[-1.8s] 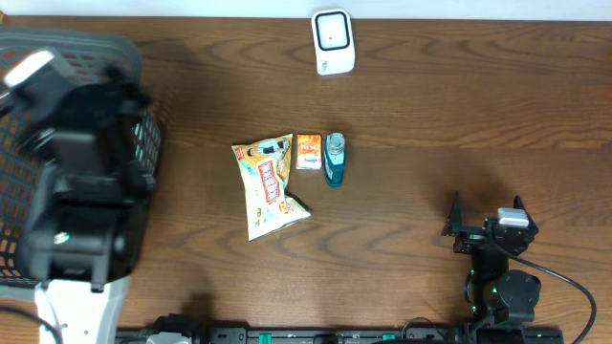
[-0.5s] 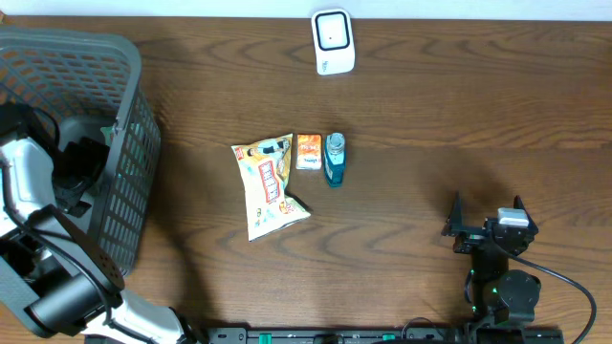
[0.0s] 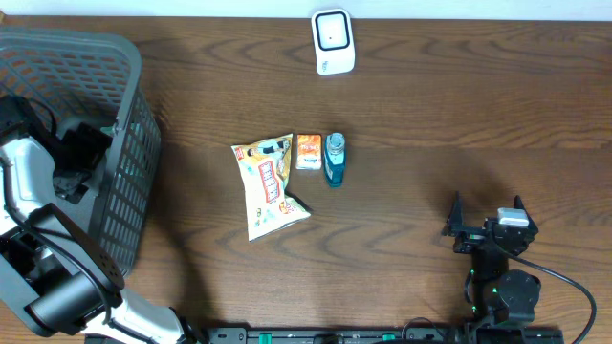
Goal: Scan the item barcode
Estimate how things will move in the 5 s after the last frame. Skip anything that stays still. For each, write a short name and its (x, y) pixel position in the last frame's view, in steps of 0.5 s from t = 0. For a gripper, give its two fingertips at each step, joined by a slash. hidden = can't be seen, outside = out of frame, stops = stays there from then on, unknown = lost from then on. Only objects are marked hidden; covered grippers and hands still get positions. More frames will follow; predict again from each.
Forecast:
light teal wipes packet: (119, 151) (119, 151) (119, 154) (119, 155) (114, 160) (84, 131) (120, 81) (279, 102) (389, 148) (386, 173) (376, 196)
robot's left gripper: (87, 184)/(110, 145) (78, 172)/(120, 156) (94, 141)/(137, 149) (109, 148)/(149, 153) (118, 150)/(139, 148) (58, 122)/(85, 117) (95, 53)/(120, 50) (313, 87)/(331, 100) (399, 136)/(418, 148) (365, 159)/(388, 168) (367, 183)/(387, 192)

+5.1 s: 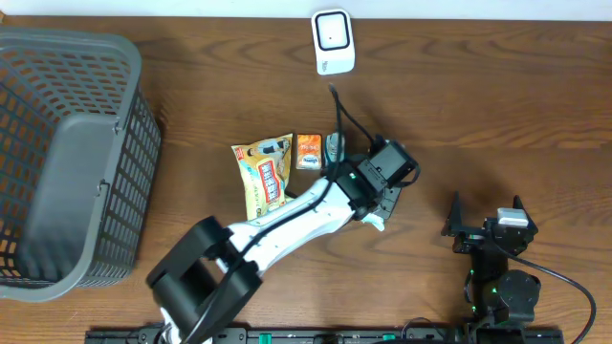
robot's left gripper: (367, 187)/(387, 196) (358, 192)/(391, 206) (359, 189)/(398, 205) (355, 173)/(402, 192) (358, 167)/(408, 190) (312, 133)/(373, 154) (191, 110)/(264, 105) (148, 120)/(220, 108) (85, 88)/(154, 54) outside/(81, 24) outside/(69, 69)

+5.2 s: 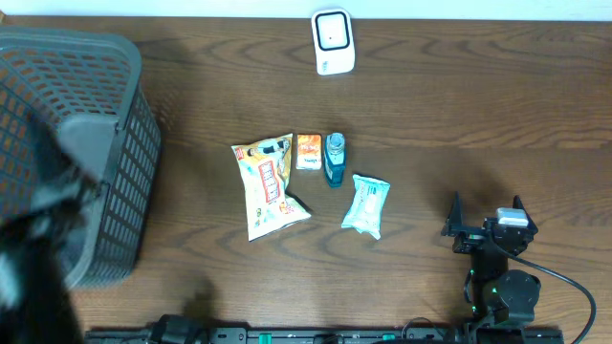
grey plastic basket: (71, 159) (71, 159) (71, 159) (71, 159) (71, 159) (71, 159) (71, 159) (79, 155) (91, 149) (97, 140) (99, 129)
robot's left gripper: outside/(36, 117) outside outside outside/(3, 276) (14, 266)/(88, 233) (63, 222)/(123, 193) (78, 208)/(141, 185) (92, 210)/(158, 195) (82, 219)/(149, 201) (76, 230)/(141, 208) (122, 260)/(174, 242)
robot's right gripper: (460, 191)/(514, 197) (460, 191)/(514, 197) (460, 191)/(514, 197) (460, 191)/(514, 197) (460, 192)/(514, 197) (460, 191)/(514, 197) (460, 191)/(514, 197) (460, 191)/(514, 197) (454, 190)/(506, 193) (388, 242)/(405, 221) (393, 259)/(404, 221)

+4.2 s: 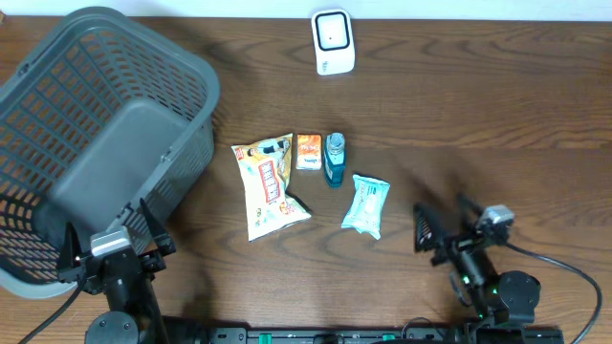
grey plastic basket: (96, 147) (98, 136) (100, 124) (101, 115) stops
robot's left gripper: (81, 222)/(147, 202) (119, 259)/(171, 245) stops
robot's right gripper: (417, 205)/(452, 196) (388, 250)/(401, 221) (396, 252)/(410, 216) (404, 213)/(435, 203) (403, 210)/(443, 200) (405, 206)/(444, 198) (405, 202)/(443, 199) (384, 186)/(420, 182) (346, 175)/(390, 170) (336, 159)/(386, 155) (333, 150)/(383, 149)

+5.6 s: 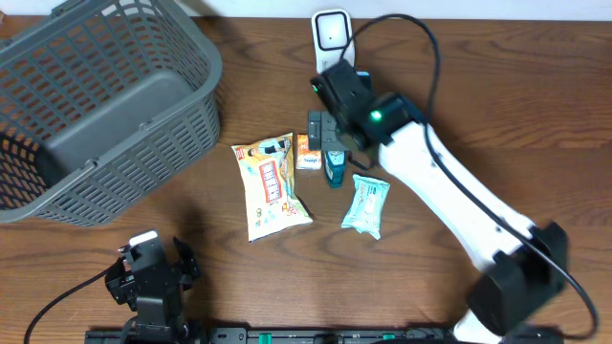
blue mouthwash bottle: (335, 160) (335, 160) (330, 158) (331, 159) (332, 161) (336, 166) (332, 174) (309, 181) (294, 189) (319, 170) (345, 150)
robot's right gripper: (318, 129)/(367, 130) (318, 142)/(356, 141) (319, 140)/(338, 140) (319, 145)/(344, 145) (319, 148)/(343, 148) (328, 157)/(340, 156) (318, 160)/(331, 158) (298, 164)/(307, 164) (298, 171)/(306, 171) (299, 173)/(307, 172) (323, 164)/(334, 162)

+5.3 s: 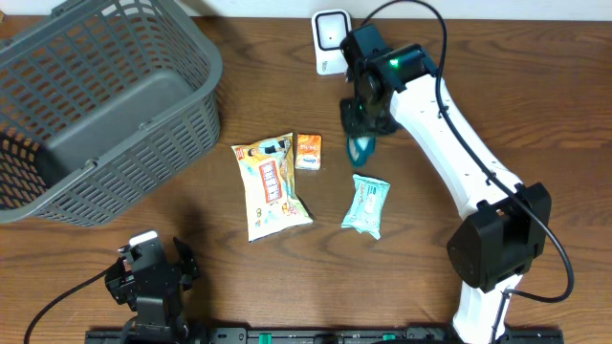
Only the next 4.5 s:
blue mouthwash bottle: (361, 139) hidden (355, 9) (352, 34) (398, 34) (435, 34) hidden hidden hidden (593, 174)
robot's right gripper: (354, 128)/(368, 127) (360, 31)/(375, 29) outside (327, 29)/(332, 22) (331, 43)/(336, 35) (470, 2)/outside (574, 89)/(590, 91) outside outside outside

